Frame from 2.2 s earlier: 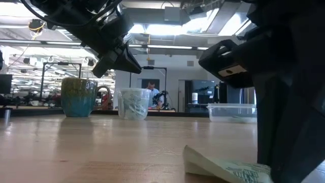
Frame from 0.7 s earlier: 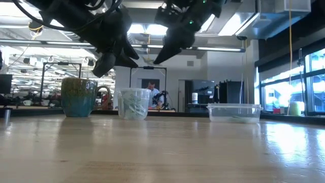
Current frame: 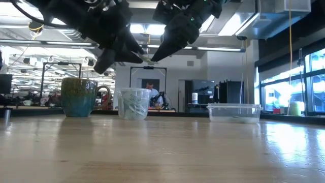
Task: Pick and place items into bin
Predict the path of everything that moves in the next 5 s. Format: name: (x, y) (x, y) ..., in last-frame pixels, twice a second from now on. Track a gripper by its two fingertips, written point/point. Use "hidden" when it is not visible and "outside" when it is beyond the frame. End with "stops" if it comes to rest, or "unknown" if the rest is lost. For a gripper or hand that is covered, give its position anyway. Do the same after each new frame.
white paper packet with green print: (147, 59) (146, 58) (147, 58) (145, 62) (138, 78) (133, 91) (133, 96) stops
robot's left gripper: (142, 53)/(141, 61) (145, 52)/(143, 60) (144, 56)/(144, 57) (143, 56)/(143, 56) (130, 76)/(130, 76) (129, 84)/(129, 85) (128, 74)/(127, 78) (115, 40)/(115, 40) (101, 20)/(101, 17) (92, 12)/(91, 8) (81, 25)/(80, 21)
robot's right gripper: (153, 61)/(153, 61) (152, 59)/(152, 59) (153, 59)/(152, 59) (165, 71)/(164, 70) (193, 83)/(192, 83) (194, 82)/(193, 82) (202, 83)/(201, 83) (209, 41)/(207, 45) (233, 22)/(231, 28) (240, 32)/(238, 38) (251, 25)/(247, 31)

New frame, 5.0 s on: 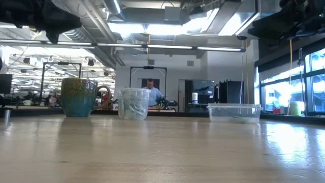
robot's left gripper: (81, 25)/(80, 21) (87, 38)/(86, 34) (88, 44)/(88, 41) (90, 47)/(89, 44) (90, 48)/(89, 45) (90, 48)/(89, 45) (87, 52)/(89, 50) stops
robot's right gripper: (251, 25)/(247, 31) (253, 29)/(249, 36) (253, 30)/(249, 37) (253, 30)/(249, 37) (252, 32)/(248, 38) (247, 45)/(246, 49) (248, 65)/(251, 67) stops

